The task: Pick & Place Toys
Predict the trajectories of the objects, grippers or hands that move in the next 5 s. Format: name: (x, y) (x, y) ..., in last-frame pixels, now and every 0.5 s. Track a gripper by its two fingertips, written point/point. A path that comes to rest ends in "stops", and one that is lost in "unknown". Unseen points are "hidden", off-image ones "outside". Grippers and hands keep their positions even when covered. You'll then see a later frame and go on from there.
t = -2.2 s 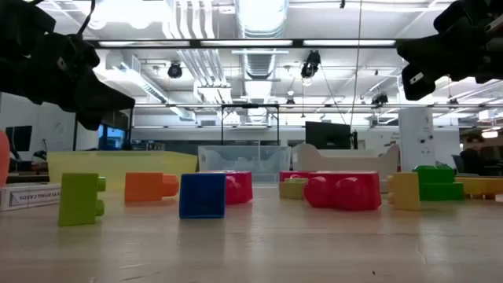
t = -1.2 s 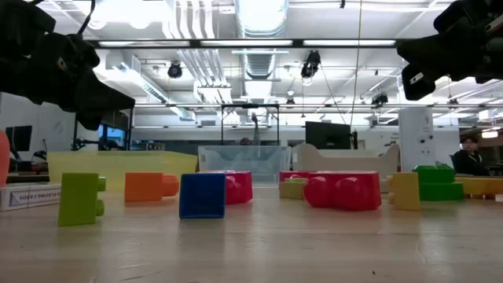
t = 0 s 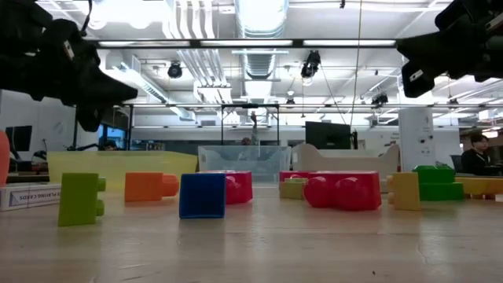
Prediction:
robot's left gripper: (137, 96)/(137, 95) (133, 88)/(133, 86) (131, 91)/(131, 90) (146, 102)/(143, 92) (151, 122)/(145, 112) (158, 118)/(144, 112) (166, 131)/(143, 130) (168, 151)/(127, 156) (162, 171)/(111, 184) (156, 183)/(117, 194) (150, 183)/(132, 189)
robot's right gripper: (400, 40)/(398, 42) outside (391, 9)/(390, 11) (369, 15)/(368, 17) (372, 16)/(370, 19) (380, 28)/(363, 48) (361, 44)/(346, 59) stops

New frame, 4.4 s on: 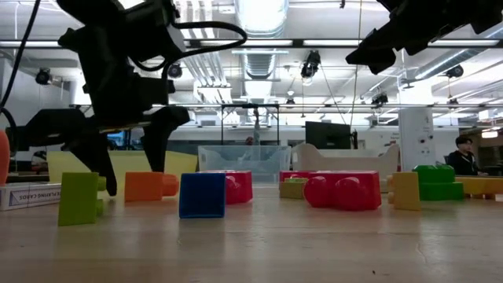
orange toy block: (151, 186) (148, 186) (163, 139) (163, 85) (158, 117) (153, 149) (151, 165) (150, 173) (149, 179) stops
robot's left gripper: (159, 181)/(116, 193) (148, 185)/(130, 190) (166, 140)/(153, 143) (159, 93)/(160, 92) (144, 126)/(149, 125) (144, 154)/(148, 155) (146, 166)/(150, 168) (145, 174)/(149, 176) (141, 176)/(147, 179) (142, 175)/(148, 178) (147, 164)/(154, 166)

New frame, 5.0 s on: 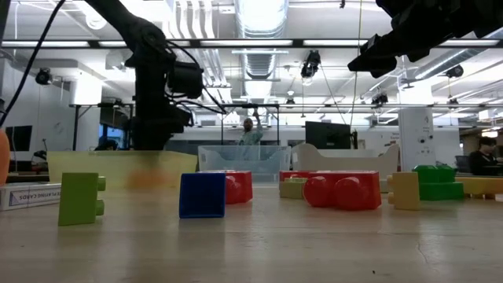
robot's left gripper: (147, 164)/(154, 166) (141, 145)/(145, 145) (128, 120)/(137, 117) (166, 104)/(173, 95) (181, 138)/(186, 134) (196, 165)/(198, 167) (194, 173)/(195, 175) (198, 170)/(202, 173) (198, 180)/(201, 187) (199, 185)/(201, 190) (196, 188)/(196, 190)

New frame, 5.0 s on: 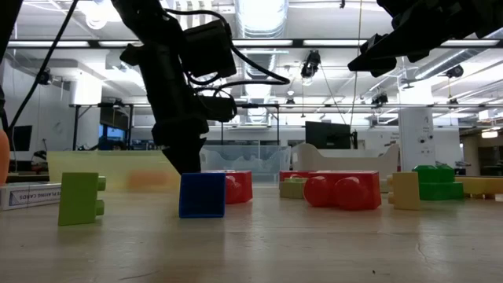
orange toy block: (149, 180) (149, 180) (149, 180) (149, 180) (149, 180) (149, 180) (151, 180) (155, 180) (159, 180) stops
small teal toy block: hidden (196, 145) (160, 111) (132, 141) (122, 164) (121, 176) (121, 181) (123, 182) (126, 182) stops
robot's left gripper: (196, 188)/(196, 190) (193, 145)/(194, 143) (153, 119)/(159, 119) (122, 147)/(129, 149) (121, 164)/(129, 167) (114, 178)/(123, 181) (114, 180)/(123, 182) (104, 181)/(135, 185) (107, 175)/(136, 176) (84, 146)/(110, 143) (69, 126)/(92, 120)

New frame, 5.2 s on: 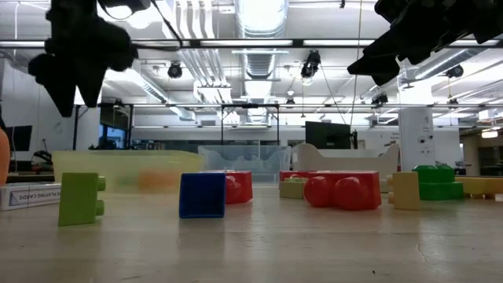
robot's left gripper: (66, 116)/(89, 106) (32, 95)/(53, 80) outside outside outside (5, 81)/(17, 89) outside outside outside outside outside

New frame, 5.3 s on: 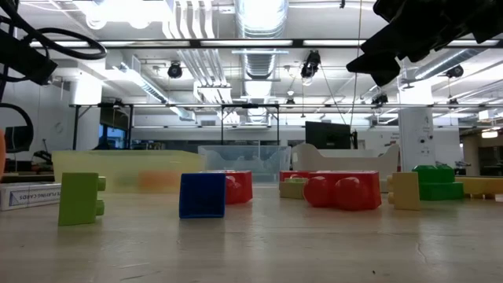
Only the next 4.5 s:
large orange die: (0, 156) (0, 156) (0, 156) (1, 154) (2, 151) (4, 148) (25, 135) (58, 114) (112, 108) (164, 107)
robot's left gripper: outside outside outside outside outside outside outside (41, 90)/(50, 91) (103, 96)/(112, 96) (157, 98)/(165, 98)

